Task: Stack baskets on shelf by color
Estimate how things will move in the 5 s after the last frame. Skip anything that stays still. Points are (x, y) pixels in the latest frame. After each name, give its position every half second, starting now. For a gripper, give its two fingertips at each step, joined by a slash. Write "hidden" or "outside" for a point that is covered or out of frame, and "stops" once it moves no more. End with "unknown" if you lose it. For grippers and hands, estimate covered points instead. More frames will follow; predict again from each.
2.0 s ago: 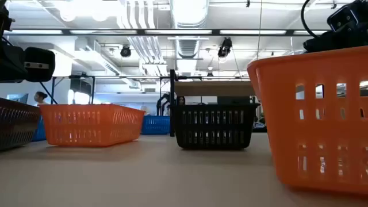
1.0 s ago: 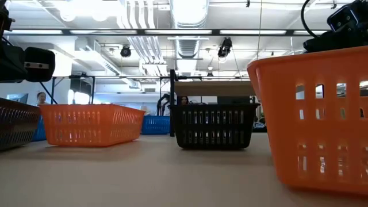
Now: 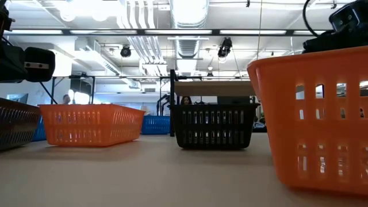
black plastic basket: (214, 126) (214, 126) (214, 126) (214, 126) (214, 126) (213, 100) (229, 52) (263, 48) hidden hidden hidden
robot's right gripper: (306, 70)/(305, 70) (301, 28)/(301, 28) (280, 61)/(280, 62) (247, 44)/(242, 54) (197, 108)/(197, 110) (214, 141)/(213, 140) (224, 11)/(224, 11) (268, 61)/(268, 61) (291, 83)/(291, 83) (297, 67)/(296, 66) (279, 37)/(277, 44)

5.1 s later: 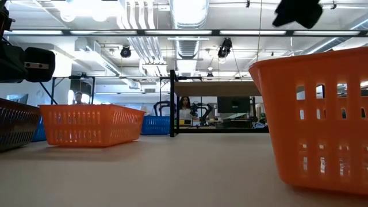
orange plastic basket: (324, 119) (324, 119) (324, 119) (305, 76) (284, 52) (270, 60) (256, 68) (251, 71) stops
robot's right gripper: (280, 23)/(277, 34) outside outside outside (259, 9)/(259, 9) (248, 59)/(248, 59) (254, 75)/(253, 75) (262, 56)/(261, 57) (337, 67)/(338, 71) outside (358, 141)/outside

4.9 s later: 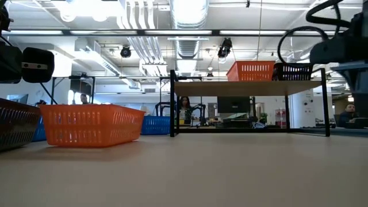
blue plastic basket: hidden (352, 122) (297, 82) (220, 41) (206, 63) (206, 68) (202, 72) (204, 72) (206, 71) stops
robot's right gripper: (363, 140)/outside (353, 151)/(359, 151) (286, 86)/(285, 87) (202, 33)/(202, 33) (202, 62)/(202, 62) (202, 70)/(202, 70) (204, 70)/(204, 71) (205, 71)/(205, 71) (204, 71)/(204, 71) (207, 66)/(207, 66) (215, 31)/(215, 34)

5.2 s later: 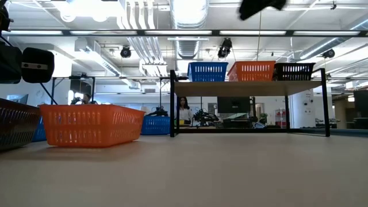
black plastic basket: hidden hidden hidden hidden (357, 115) (316, 66) (278, 28) (284, 51) (287, 60) (290, 65) (293, 70)
robot's right gripper: (245, 24)/(246, 29) outside outside outside outside (331, 69)/(330, 69) (282, 43)/(281, 43) (289, 66)/(289, 66) (291, 70)/(291, 70) (293, 70)/(290, 70) (284, 59)/(284, 59)

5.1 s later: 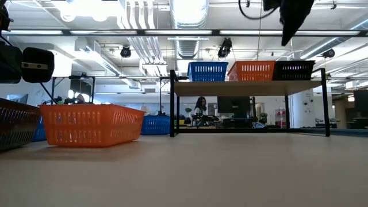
orange plastic basket: (92, 125) (92, 125) (92, 125) (92, 125) (92, 125) (92, 125) (92, 125) (101, 125) (176, 65) (241, 10) (248, 26)
robot's left gripper: (12, 82)/(12, 82) (12, 82)/(12, 82) (34, 71)/(34, 71) outside outside outside (91, 100)/(74, 103) (78, 115)/(74, 116) (121, 67)/(121, 67) outside (249, 28)/(249, 28)
robot's right gripper: (282, 55)/(282, 56) (268, 54)/(268, 55) (259, 45)/(259, 46) (334, 31)/(333, 31) (335, 59)/(334, 60) (340, 33)/(339, 34) (340, 40)/(339, 41) (360, 34)/(359, 35) outside outside outside

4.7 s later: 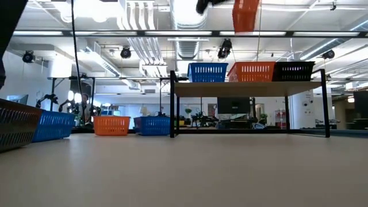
orange plastic basket: (246, 7) (250, 42) (250, 45) (248, 50) (246, 56) (246, 61) (247, 66) stops
robot's left gripper: outside (246, 36)/(246, 36) (245, 40)/(245, 40) (243, 42)/(243, 42) (241, 46)/(243, 46) (231, 20)/(235, 19) (152, 3)/(147, 2) outside (85, 89)/(81, 91) (108, 99)/(108, 105) (149, 96)/(152, 98)
robot's right gripper: outside outside outside outside outside outside outside outside (337, 58)/(337, 58) (332, 66)/(332, 66) (332, 66)/(332, 66)

